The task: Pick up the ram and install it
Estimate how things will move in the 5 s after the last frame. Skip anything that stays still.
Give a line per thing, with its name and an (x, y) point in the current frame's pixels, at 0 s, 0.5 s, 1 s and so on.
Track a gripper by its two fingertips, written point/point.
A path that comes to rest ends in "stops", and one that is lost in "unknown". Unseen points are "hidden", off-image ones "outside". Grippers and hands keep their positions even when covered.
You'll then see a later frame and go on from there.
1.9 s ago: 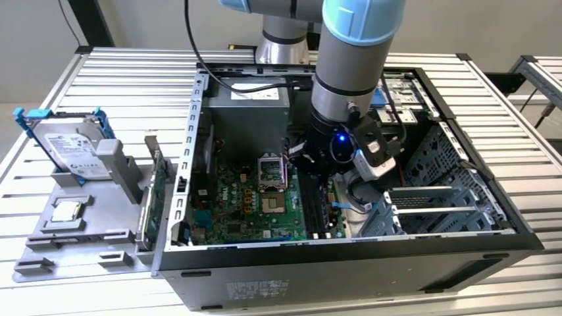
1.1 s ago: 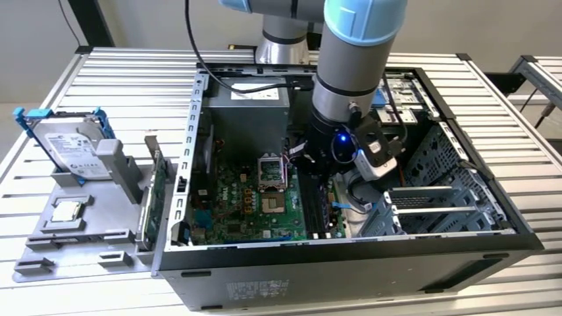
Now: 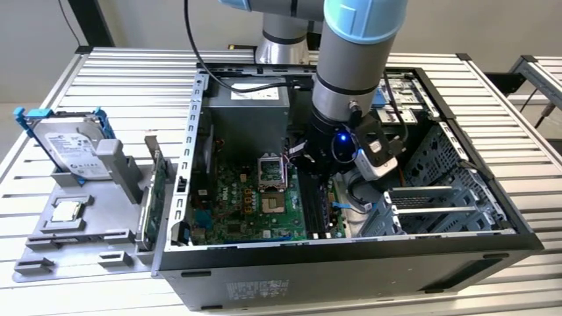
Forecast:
black robot gripper: (318, 185)/(325, 185) (317, 187)/(324, 187) (316, 187)/(323, 187) (317, 184)/(324, 184) (318, 181)/(325, 181) (319, 178)/(326, 178) (320, 175)/(327, 175) (321, 171)/(328, 171) stops

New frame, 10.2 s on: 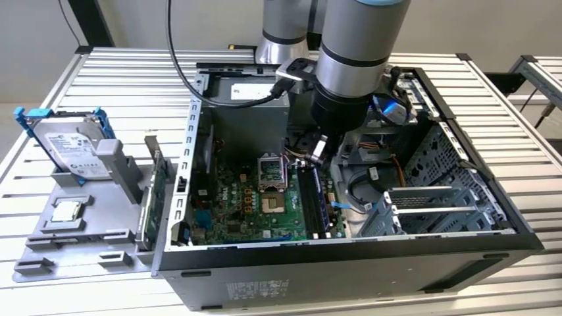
black robot gripper: (323, 169)/(328, 163) (324, 169)/(328, 163) (324, 169)/(327, 162) (325, 170)/(327, 163) (326, 170)/(327, 163) (328, 171)/(327, 164) (329, 172)/(327, 165) (330, 173)/(328, 166) (332, 174)/(328, 168) (333, 178)/(329, 172) (333, 182)/(329, 175)

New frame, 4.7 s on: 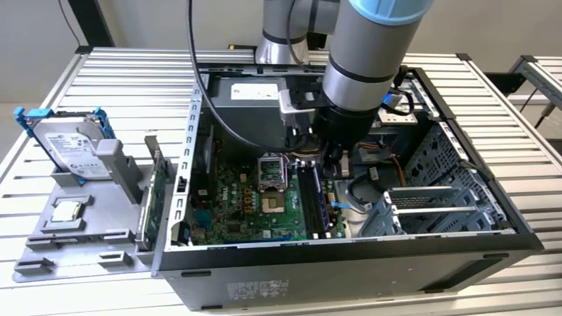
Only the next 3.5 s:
black robot gripper: (333, 180)/(329, 174) (333, 183)/(329, 176) (331, 187)/(327, 180) (329, 190)/(326, 184) (328, 192)/(324, 186) (332, 183)/(328, 177) (335, 176)/(332, 170) (338, 170)/(335, 164)

